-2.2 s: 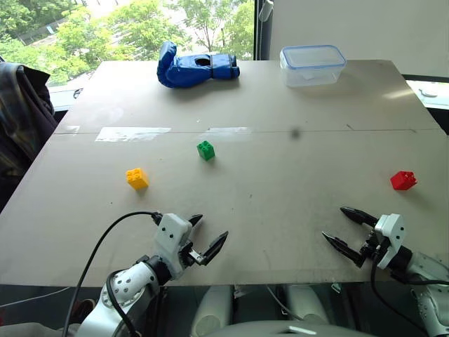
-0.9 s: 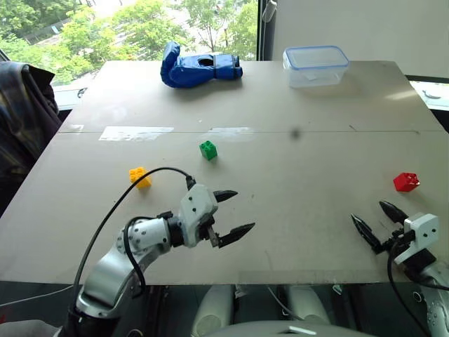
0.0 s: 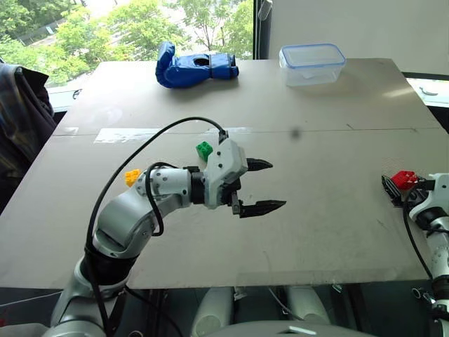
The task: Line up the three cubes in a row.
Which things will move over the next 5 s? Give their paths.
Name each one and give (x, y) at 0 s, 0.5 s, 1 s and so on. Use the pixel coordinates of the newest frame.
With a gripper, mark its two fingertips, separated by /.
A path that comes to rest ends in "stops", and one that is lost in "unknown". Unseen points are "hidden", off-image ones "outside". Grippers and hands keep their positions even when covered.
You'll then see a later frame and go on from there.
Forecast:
red cube: (404, 180) (372, 177) (335, 174) (309, 173) (304, 174) (298, 176) stops
left gripper: (273, 166)/(286, 202) (266, 168)/(280, 204) (257, 172)/(271, 206) (248, 175)/(262, 208) (246, 171)/(260, 203) (244, 171)/(258, 202) (243, 171)/(258, 202) (243, 172)/(257, 203) (241, 174)/(256, 205) (239, 177)/(254, 207) (214, 173)/(236, 193)
right gripper: (382, 176)/(412, 176) (354, 173)/(377, 172) (320, 172)/(340, 170) (297, 171)/(317, 169) (293, 172)/(312, 171) (286, 174)/(306, 172) (284, 173)/(304, 172) (284, 174)/(304, 172) (281, 171)/(304, 167) (277, 165)/(305, 157) (275, 176)/(301, 156)

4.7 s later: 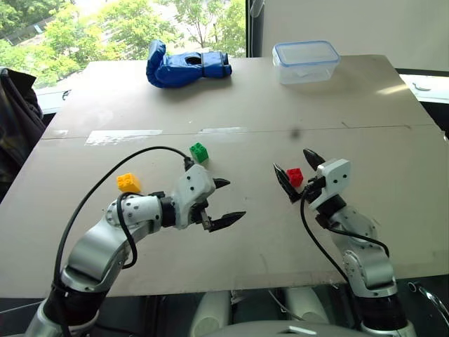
green cube: (199, 152) (204, 151) (208, 150) (210, 149) (205, 150) (207, 153) (216, 161) (248, 176) (262, 181) stops
yellow cube: (128, 184) (134, 180) (140, 178) (143, 176) (135, 180) (135, 180) (140, 180) (166, 179) (177, 178) stops
left gripper: (230, 183)/(246, 212) (203, 167)/(230, 180) (182, 151)/(216, 153) (192, 145)/(224, 151) (196, 144)/(223, 157) (204, 150)/(218, 157) (214, 159)/(225, 166) (246, 173)/(255, 184) (261, 177)/(268, 189) (264, 177)/(271, 190) (265, 174)/(270, 195)
right gripper: (274, 163)/(304, 149) (276, 185)/(299, 161) (276, 203)/(294, 171) (273, 201)/(293, 170) (272, 199)/(292, 168) (273, 194)/(294, 165) (278, 194)/(300, 167) (297, 203)/(317, 177) (305, 206)/(326, 180) stops

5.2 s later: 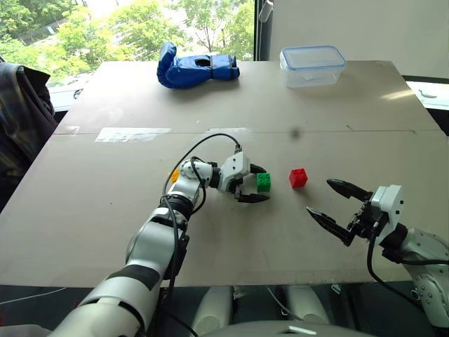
yellow cube: (179, 178) (177, 178) (175, 179) (177, 179) (179, 178) (180, 177) (181, 176) (217, 171) (238, 184) (236, 183) (234, 182)
left gripper: (267, 172)/(269, 198) (253, 154)/(257, 184) (222, 128)/(232, 160) (202, 147)/(222, 167) (182, 165)/(213, 174) (168, 180)/(202, 179) (174, 176)/(191, 176) (214, 170)/(228, 176) (238, 180)/(243, 194) (237, 177)/(240, 196) (236, 173)/(237, 197)
right gripper: (306, 206)/(327, 180) (301, 207)/(321, 180) (295, 211)/(313, 181) (290, 208)/(305, 177) (284, 205)/(298, 173) (279, 203)/(292, 170) (280, 201)/(293, 168) (284, 200)/(297, 168) (292, 211)/(307, 180) (295, 210)/(312, 179) (296, 209)/(313, 178)

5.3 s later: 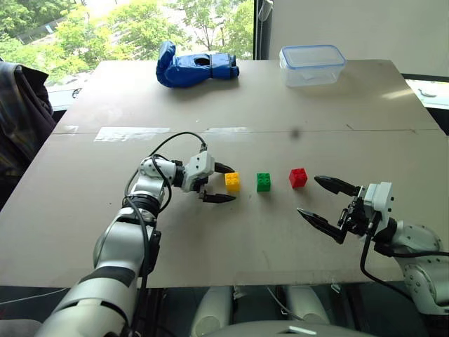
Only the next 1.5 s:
left gripper: (235, 171)/(236, 198) (224, 184)/(230, 211) (213, 201)/(223, 229) (203, 218)/(222, 244)
right gripper: (297, 209)/(314, 178) (304, 214)/(322, 185) (314, 221)/(331, 195) (323, 230)/(340, 204)

